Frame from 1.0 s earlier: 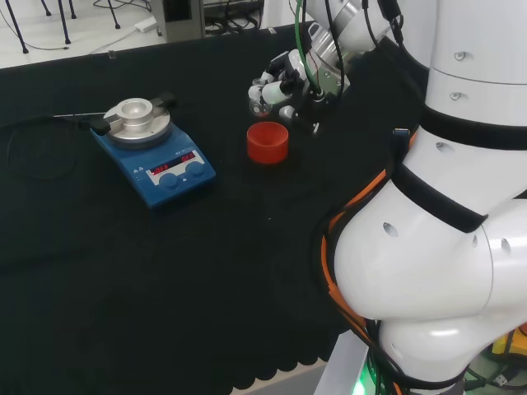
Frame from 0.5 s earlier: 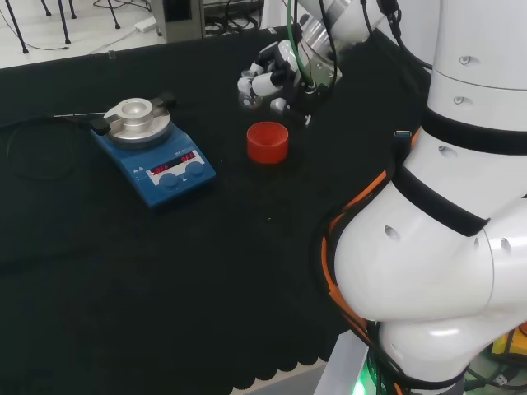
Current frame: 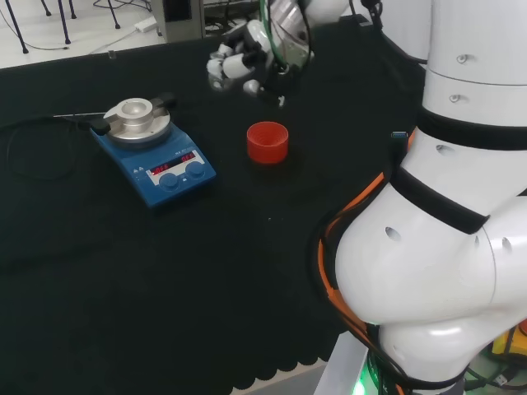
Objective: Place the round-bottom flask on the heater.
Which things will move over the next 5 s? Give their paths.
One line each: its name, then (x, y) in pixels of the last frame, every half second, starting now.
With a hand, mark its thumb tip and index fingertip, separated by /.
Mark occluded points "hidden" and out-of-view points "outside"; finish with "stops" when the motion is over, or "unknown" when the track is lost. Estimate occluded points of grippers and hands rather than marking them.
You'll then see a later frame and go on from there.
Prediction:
clear round-bottom flask: (218, 73) (174, 75) (141, 78) (131, 84) (131, 89) (132, 93) (133, 96) stops
five-fingered robot hand: (227, 68)/(213, 67) (183, 68)/(168, 69) (150, 70)/(134, 72) (139, 75)/(124, 78) (138, 79)/(123, 82) (139, 83)/(124, 87) (141, 87)/(126, 92) (142, 90)/(127, 94) (142, 91)/(128, 94) (142, 90)/(128, 92) (143, 87)/(128, 89)

